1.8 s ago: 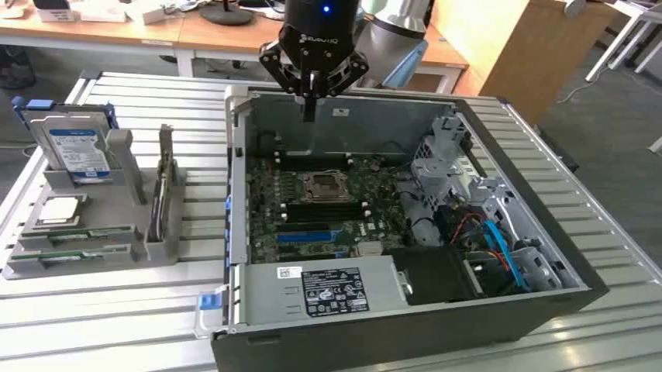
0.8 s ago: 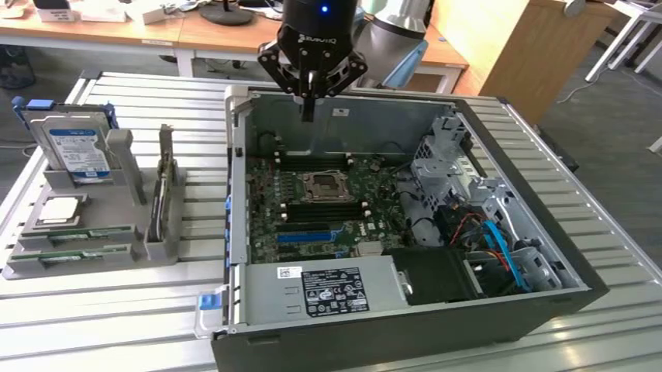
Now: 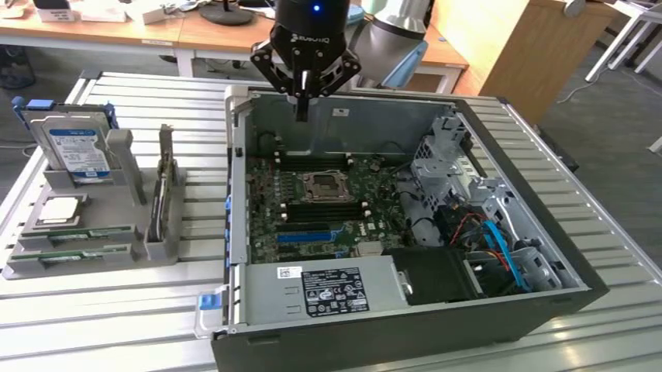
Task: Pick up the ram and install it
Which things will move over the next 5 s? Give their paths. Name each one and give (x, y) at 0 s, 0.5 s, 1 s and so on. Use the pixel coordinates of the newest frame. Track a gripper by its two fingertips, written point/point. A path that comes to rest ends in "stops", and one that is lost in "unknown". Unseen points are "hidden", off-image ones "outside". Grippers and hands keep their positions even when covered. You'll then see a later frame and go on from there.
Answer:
robot gripper: (299, 120)/(305, 120) (294, 120)/(300, 120) (288, 120)/(294, 120) (282, 120)/(288, 120) (275, 120)/(282, 120) (269, 120)/(276, 120) (263, 120)/(269, 120) (254, 120)/(260, 120) (245, 119)/(251, 119) (234, 119)/(240, 119) (223, 119)/(230, 119)

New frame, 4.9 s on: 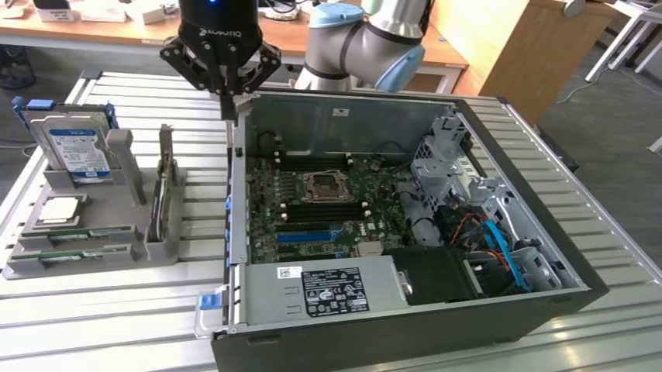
robot gripper: (225, 119)/(232, 119) (215, 118)/(221, 118) (204, 116)/(210, 116) (195, 116)/(201, 116) (185, 115)/(191, 115) (176, 114)/(182, 114) (166, 113)/(173, 113) (157, 112)/(163, 112) (147, 111)/(154, 111) (138, 110)/(145, 110) (129, 109)/(136, 109)

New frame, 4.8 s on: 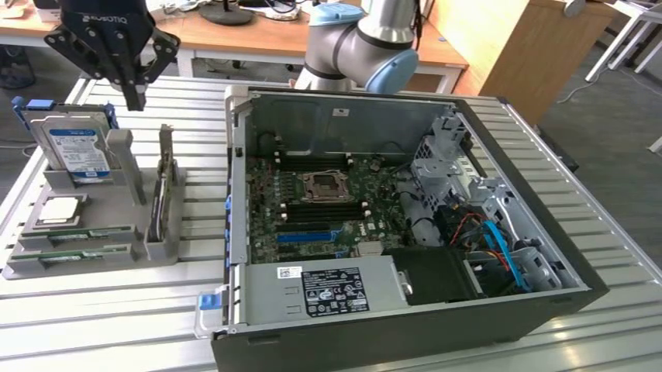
robot gripper: (132, 110)/(140, 110) (123, 109)/(130, 109) (114, 108)/(121, 108) (105, 107)/(112, 107) (97, 107)/(104, 107) (88, 106)/(96, 106) (80, 105)/(87, 105) (72, 105)/(79, 105) (67, 104)/(74, 104) (63, 104)/(70, 103) (59, 104)/(66, 103)

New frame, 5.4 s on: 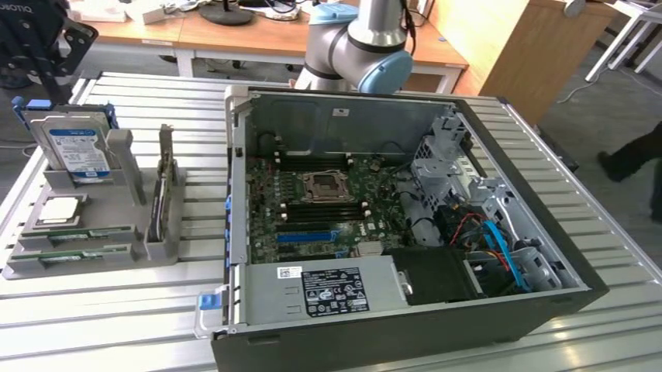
robot gripper: (57, 104)/(64, 103) (56, 104)/(63, 103) (54, 105)/(61, 104) (50, 107)/(57, 106) (46, 109)/(53, 108) (41, 112)/(49, 111) (40, 113)/(47, 112) stops

